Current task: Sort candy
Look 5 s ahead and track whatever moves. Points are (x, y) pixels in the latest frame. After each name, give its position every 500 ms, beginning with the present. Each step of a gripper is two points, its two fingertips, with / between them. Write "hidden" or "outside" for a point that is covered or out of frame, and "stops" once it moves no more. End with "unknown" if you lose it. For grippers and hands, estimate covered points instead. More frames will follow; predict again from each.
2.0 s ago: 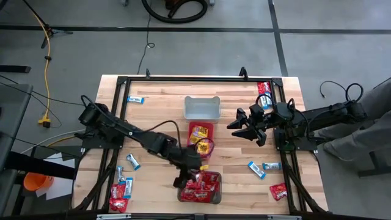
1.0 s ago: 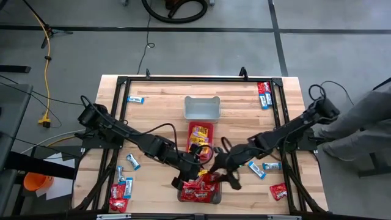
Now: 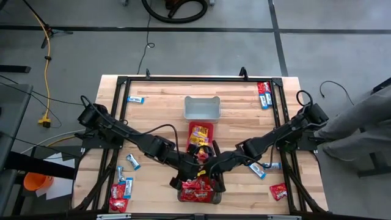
red candy packet: (279, 191) (279, 191) (279, 191) hidden hidden hidden hidden (248, 167) (206, 137) (200, 138) (201, 164)
robot's left gripper: (200, 168)/(196, 177) (201, 171)/(197, 180) (189, 151)/(188, 160) (185, 144)/(186, 152) (186, 135)/(187, 144) (186, 133)/(188, 142) (186, 126)/(188, 135) (175, 103)/(178, 112) (187, 119)/(187, 126) stops
robot's right gripper: (197, 176)/(197, 176) (204, 181)/(204, 181) (227, 173)/(227, 173) (270, 193)/(270, 193) (276, 196)/(276, 190) (281, 197)/(279, 185) (281, 189)/(280, 187) (247, 168)/(247, 168) (203, 132)/(203, 132) (198, 131)/(198, 131) (204, 166)/(204, 166)

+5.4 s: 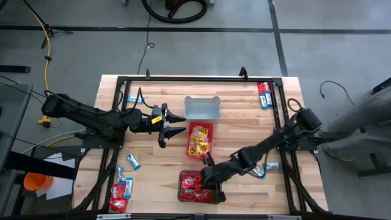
red candy packet: (119, 205) (119, 205) (119, 205) (119, 205) (119, 205) (119, 205) (118, 205) (114, 208) (163, 160) (184, 141) (192, 138)
robot's left gripper: (186, 120)/(186, 128) (186, 122)/(186, 130) (185, 130)/(185, 139) (161, 155)/(161, 163) (120, 195)/(120, 204) (116, 199)/(116, 208) (116, 199)/(116, 208) (112, 205)/(112, 206) (165, 164)/(165, 165) (194, 136)/(194, 136) (193, 136)/(193, 136)
robot's right gripper: (199, 189)/(199, 186) (207, 190)/(203, 177) (240, 166)/(238, 153) (244, 160)/(248, 151) (240, 156)/(244, 147) (237, 153)/(241, 144) (237, 153)/(241, 144) (237, 152)/(241, 143) (234, 152)/(238, 143) (224, 152)/(224, 142) (222, 138)/(222, 133)

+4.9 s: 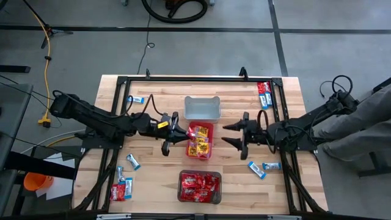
red candy packet: (191, 134) (195, 154) (199, 175) (200, 186) (199, 189) stops
robot's left gripper: (193, 136)/(193, 136) (193, 136)/(193, 136) (195, 170)/(195, 171) (201, 182)/(199, 187) (188, 158)/(186, 167) (171, 131)/(172, 139) (175, 125)/(176, 133) (175, 123)/(176, 131) (176, 119)/(177, 126) (174, 115)/(177, 122) (174, 114)/(177, 120)
robot's right gripper: (222, 138)/(223, 128) (221, 139)/(221, 138) (221, 139)/(221, 139) (222, 143)/(222, 143) (222, 143)/(222, 143) (222, 142)/(222, 142) (220, 135)/(220, 135) (229, 97)/(229, 97) (252, 87)/(253, 87) (255, 88)/(264, 87) (252, 89)/(260, 89)

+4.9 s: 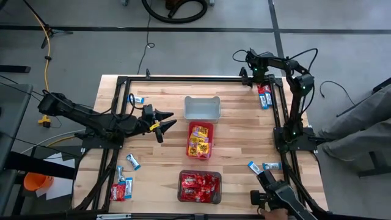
red candy packet: (264, 88) (256, 92) (254, 110) (256, 124) (258, 127) (229, 117) (220, 121) (216, 130) (213, 153) (210, 176) (209, 188)
blue and white candy bar: (263, 101) (262, 103) (264, 110) (266, 115) hidden hidden hidden (266, 115) stops
robot's left gripper: (174, 114)/(177, 120) (174, 115)/(177, 121) (174, 115)/(177, 121) (176, 119)/(177, 125) (177, 124)/(177, 131) (169, 122)/(168, 130) (172, 123)/(171, 131) (176, 124)/(176, 132) stops
robot's right gripper: (252, 88)/(260, 88) (243, 92)/(250, 91) (244, 114)/(251, 112) (250, 133)/(257, 129) (254, 128)/(255, 128) (229, 118)/(229, 118) (213, 133)/(213, 133) (214, 138)/(214, 138) (219, 170)/(219, 170) (210, 198)/(210, 198) (214, 201)/(211, 189)

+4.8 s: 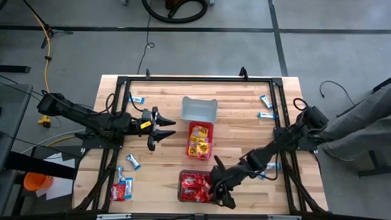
red candy packet: (118, 192) (118, 192) (118, 192) (118, 192) (118, 192) (118, 192) (118, 192) (118, 192) (117, 193) (120, 197) (150, 166)
blue and white candy bar: (128, 188) (128, 188) (128, 188) (128, 188) (128, 188) (128, 188) hidden hidden hidden hidden (136, 185)
robot's left gripper: (176, 124)/(176, 132) (176, 124)/(176, 132) (176, 124)/(176, 132) (176, 124)/(176, 132) (176, 124)/(176, 132) (161, 154)/(161, 161) (116, 181)/(117, 188) (115, 185)/(117, 192) (118, 186)/(121, 193) (123, 194)/(123, 194) (152, 165)/(152, 165)
robot's right gripper: (209, 200)/(208, 194) (218, 188)/(215, 174) (239, 151)/(239, 146) (222, 130)/(222, 130) (219, 132)/(219, 132) (220, 133)/(220, 133) (219, 130)/(219, 130) (219, 129)/(219, 129) (219, 129)/(219, 129) (219, 130)/(219, 130) (219, 133)/(219, 133)

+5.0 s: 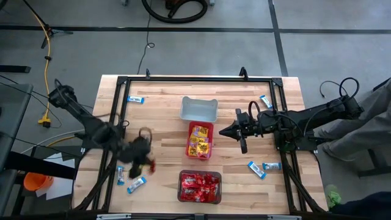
red candy packet: (150, 166) (190, 120) (192, 127) (193, 155) (192, 182) stops
robot's left gripper: (152, 165)/(152, 165) (190, 120)/(190, 120) (192, 126)/(192, 126) (193, 154)/(193, 154) (195, 185)/(193, 188) (185, 166)/(182, 176) (183, 135)/(182, 144) (181, 133)/(181, 142) stops
robot's right gripper: (219, 133)/(219, 133) (220, 133)/(220, 133) (215, 136)/(215, 136) (216, 135)/(216, 135) (216, 138)/(216, 138) (225, 144)/(225, 144) (236, 166)/(236, 166) (253, 166)/(255, 159) (262, 171)/(268, 161) (253, 171)/(259, 162) (253, 173)/(257, 167)

